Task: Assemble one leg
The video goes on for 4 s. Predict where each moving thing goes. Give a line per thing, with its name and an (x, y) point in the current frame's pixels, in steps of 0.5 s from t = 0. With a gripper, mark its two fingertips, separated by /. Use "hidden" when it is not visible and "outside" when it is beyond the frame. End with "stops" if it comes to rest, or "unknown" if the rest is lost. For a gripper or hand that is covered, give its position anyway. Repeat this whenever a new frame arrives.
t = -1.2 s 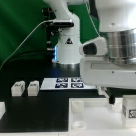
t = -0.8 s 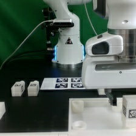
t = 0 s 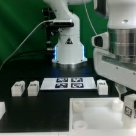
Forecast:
white table leg with markers: (131, 111) (132, 111) (132, 112) (132, 112) (132, 112) (131, 112) (129, 113) (126, 114) (123, 114)
white square tabletop: (103, 115) (103, 115) (103, 116) (103, 116) (103, 116) (103, 115) (101, 112) (100, 110) (98, 115)
robot gripper: (123, 101)/(135, 108) (129, 102)/(132, 112) (120, 102)/(135, 114) (118, 104)/(135, 109) (118, 105)/(135, 106) (123, 104)/(135, 109) (127, 107)/(129, 115) (127, 106)/(125, 116) (126, 104)/(125, 119)

